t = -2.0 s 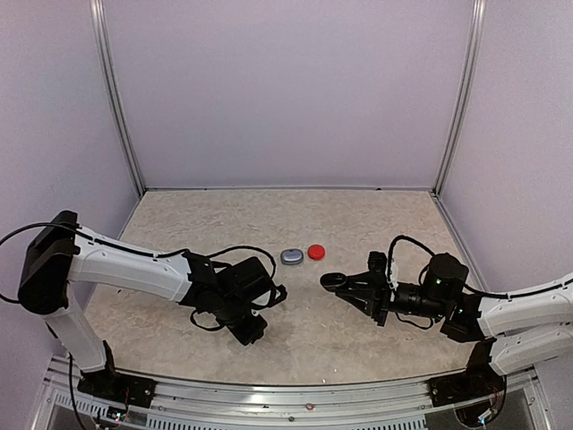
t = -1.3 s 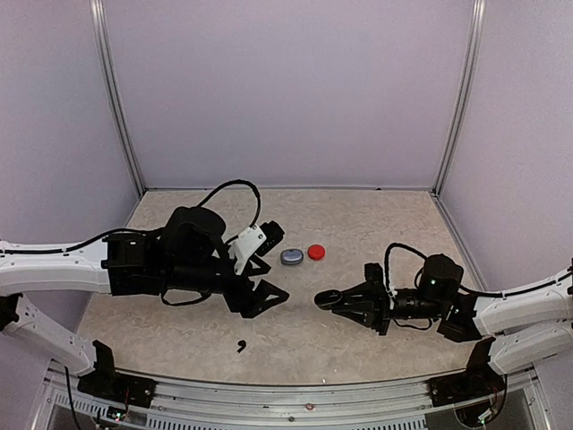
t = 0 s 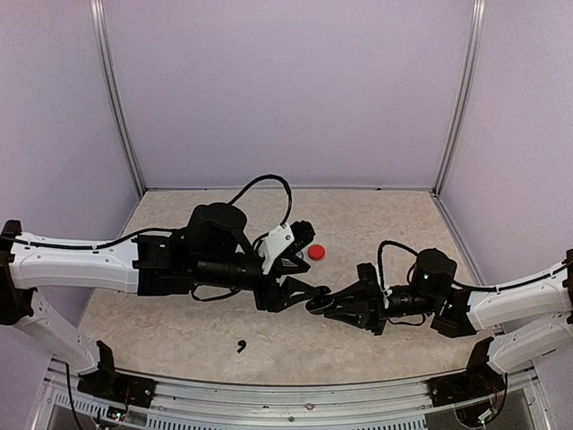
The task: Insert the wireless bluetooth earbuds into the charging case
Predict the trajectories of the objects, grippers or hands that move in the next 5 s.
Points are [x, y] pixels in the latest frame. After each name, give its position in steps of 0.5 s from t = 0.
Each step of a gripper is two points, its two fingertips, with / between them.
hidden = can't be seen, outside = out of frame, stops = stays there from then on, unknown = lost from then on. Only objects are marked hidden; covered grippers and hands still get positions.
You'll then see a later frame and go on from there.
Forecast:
black charging case: [319, 301] [322, 299] [324, 296] [327, 293] [327, 293] [328, 293] [329, 280] [328, 255] [324, 246] [325, 241] [327, 238]
robot's left gripper: [308, 269]/[317, 293] [286, 258]/[303, 281] [235, 315]/[254, 324] [234, 336]/[248, 344] [235, 341]/[245, 348] [236, 341]/[242, 346] [262, 295]/[267, 298] [289, 227]/[294, 230] [317, 234]/[323, 237] [324, 225]/[330, 228] [326, 223]/[332, 226]
robot's right gripper: [325, 313]/[324, 303] [327, 314]/[326, 304] [331, 307]/[331, 297] [333, 305]/[333, 296] [333, 306]/[334, 296] [334, 305]/[335, 296] [335, 296]/[337, 287] [328, 260]/[332, 251] [319, 256]/[324, 247] [319, 254]/[325, 246] [321, 251]/[328, 243]

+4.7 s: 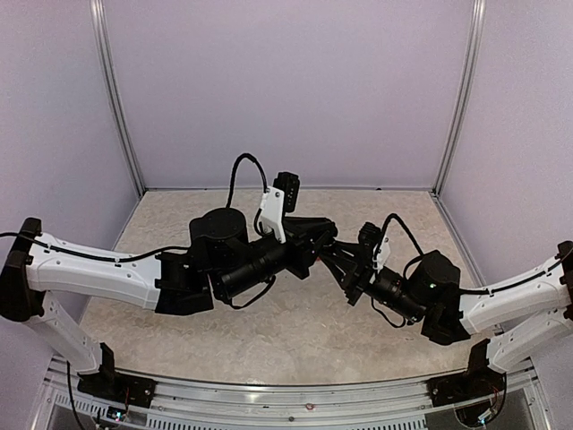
black charging case: [326, 240] [328, 237] [331, 234] [333, 230] [333, 230] [333, 231] [335, 232] [336, 233] [338, 235] [336, 243] [326, 258]
robot's left gripper: [326, 223]/[332, 226] [326, 223]/[332, 226] [331, 222]/[337, 225] [332, 220]/[338, 223] [331, 220]/[338, 223] [334, 222]/[340, 225] [333, 225]/[343, 229] [333, 222]/[346, 228] [332, 217]/[349, 225] [296, 194]/[326, 218] [308, 240]/[315, 284]
robot's right gripper: [320, 253]/[326, 245] [324, 247]/[331, 240] [322, 248]/[329, 241] [327, 242]/[334, 236] [327, 243]/[333, 236] [328, 244]/[334, 237] [329, 246]/[336, 240] [330, 247]/[337, 241] [332, 247]/[339, 240] [336, 254]/[342, 246] [326, 275]/[328, 265]

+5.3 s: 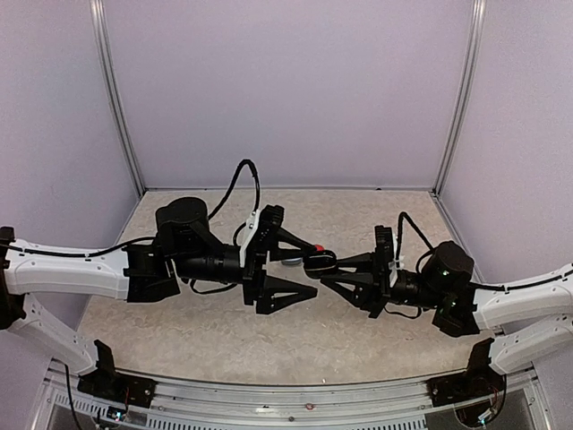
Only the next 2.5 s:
black charging case: [320, 264] [316, 266] [311, 266] [308, 271] [311, 277] [311, 277]
robot's left gripper: [315, 252]/[316, 293] [292, 226]/[311, 267] [242, 209]/[278, 226] [226, 216]/[262, 226] [217, 218]/[252, 221] [199, 214]/[232, 210]
robot's right gripper: [323, 276]/[324, 267] [323, 254]/[326, 250] [310, 264]/[314, 264] [309, 276]/[314, 277] [313, 274]/[331, 276] [348, 231]/[372, 229]

